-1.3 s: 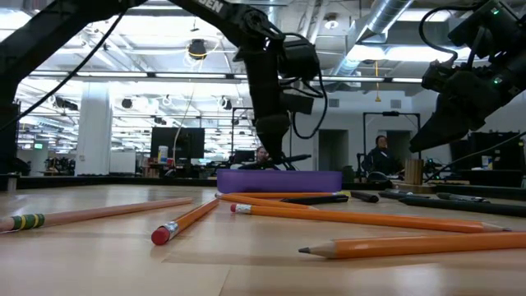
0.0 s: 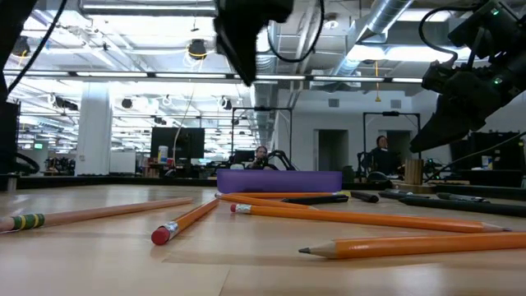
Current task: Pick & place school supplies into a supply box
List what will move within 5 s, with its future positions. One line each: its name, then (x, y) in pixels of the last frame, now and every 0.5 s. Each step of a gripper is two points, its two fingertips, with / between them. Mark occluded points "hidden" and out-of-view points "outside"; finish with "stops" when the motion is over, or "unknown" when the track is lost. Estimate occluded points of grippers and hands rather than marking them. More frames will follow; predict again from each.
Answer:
natural wood pencil: (90, 213) (90, 213) (90, 213) (90, 213) (90, 213) (90, 212) (99, 202) (132, 174) (171, 201) stops
robot's left gripper: (248, 86)/(250, 83) (171, 91)/(178, 86) (113, 176)/(129, 177) (124, 183)/(140, 184) (109, 228)/(127, 227) (104, 232)/(109, 232) (128, 212)/(128, 212) (133, 161)/(134, 161) (174, 122)/(174, 122) (213, 127)/(217, 126) (199, 166)/(210, 167)

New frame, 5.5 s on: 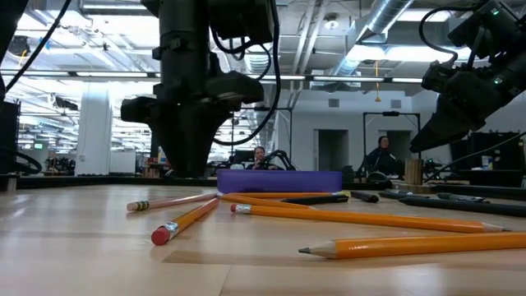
natural wood pencil: (173, 201) (173, 201) (173, 201) (163, 173) (212, 113) (248, 148) (274, 168) hidden hidden hidden hidden
orange pencil: (265, 202) (265, 202) (265, 202) (284, 206) stops
robot's left gripper: (182, 177)/(195, 177) (173, 206)/(185, 208) (176, 210)/(182, 212) (162, 172)/(162, 173) (211, 114)/(211, 114) (261, 139)/(261, 139) (267, 166)/(267, 167) (265, 163)/(264, 167) (282, 89)/(283, 87) (252, 18)/(252, 9) (215, 86)/(214, 79)
robot's right gripper: (412, 145)/(411, 151) (413, 147)/(412, 152) (413, 146)/(411, 152) (413, 146)/(411, 152) (412, 145)/(411, 151) (413, 146)/(411, 152) (413, 146)/(411, 151) (413, 146)/(411, 152) (413, 147)/(412, 152) (413, 147)/(412, 152) (401, 135)/(405, 144)

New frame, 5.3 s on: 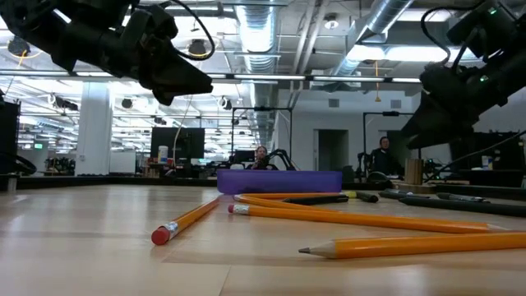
black and silver pen: (399, 192) (399, 192) (399, 192) (399, 192) (399, 192) (394, 192) (386, 179) (327, 145) (296, 162) hidden hidden
robot's left gripper: (213, 87)/(212, 82) (210, 79)/(207, 75) (193, 66)/(189, 62) (187, 64)/(182, 59) (186, 66)/(181, 61) (184, 68)/(179, 63) stops
robot's right gripper: (399, 138)/(408, 148) (395, 153)/(410, 158) (382, 174)/(399, 173) (393, 194)/(412, 191) (393, 203)/(410, 201) (395, 202)/(399, 202) (388, 185)/(389, 185) (321, 139)/(321, 139) (287, 167)/(288, 167) (287, 169)/(290, 168) (333, 112)/(341, 112)

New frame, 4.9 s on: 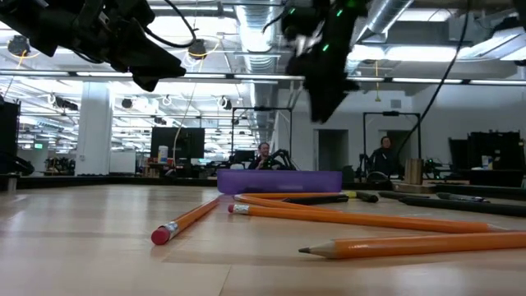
glossy black pen: (462, 198) (462, 198) (462, 198) (462, 198) (462, 198) (454, 194) (434, 180) (344, 137) (301, 149) hidden hidden
robot's right gripper: (316, 121)/(323, 122) (407, 137)/(417, 136) (439, 173)/(454, 174) (448, 192)/(468, 190) (453, 210)/(470, 207) (453, 210)/(458, 209) (430, 180)/(431, 180) (334, 128)/(334, 128) (291, 152)/(291, 152) (293, 154)/(298, 154) (329, 101)/(338, 104)

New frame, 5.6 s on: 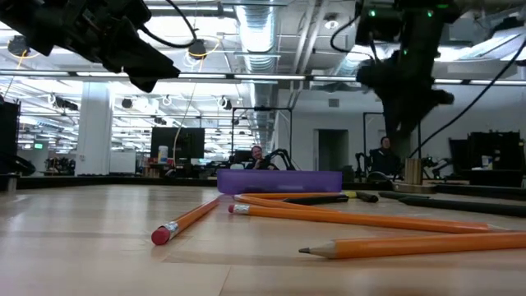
black pen: (404, 197) (404, 197) (404, 197) (410, 197) (393, 169) (355, 154) (311, 159) (285, 163) hidden hidden hidden
robot's left gripper: (179, 72)/(173, 66) (176, 64)/(169, 58) stops
robot's right gripper: (389, 137)/(400, 140) (387, 177)/(402, 179) (399, 211)/(413, 209) (400, 203)/(401, 203) (385, 175)/(385, 175) (327, 122)/(327, 122) (277, 138)/(277, 138) (278, 164)/(279, 164) (292, 140)/(299, 142) (338, 80)/(344, 86) (400, 124)/(405, 128)

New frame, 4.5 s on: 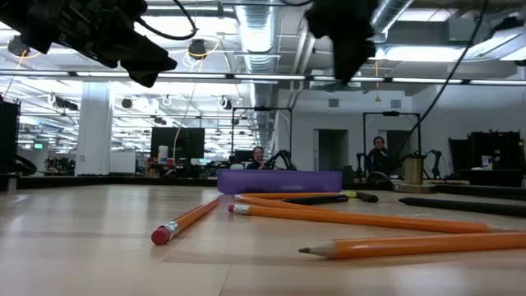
long black pen: (467, 206) (467, 206) (467, 206) (467, 206) (467, 206) (467, 206) (439, 188) (394, 157) (348, 126) (297, 146) hidden
robot's right gripper: (338, 80)/(344, 86) (400, 124)/(405, 128) (432, 159)/(438, 162) (434, 177)/(442, 181) (444, 198)/(452, 202) (452, 220)/(459, 216) (451, 219)/(456, 217) (439, 202)/(440, 201) (345, 127)/(345, 127) (276, 145)/(276, 145) (274, 160)/(277, 159)

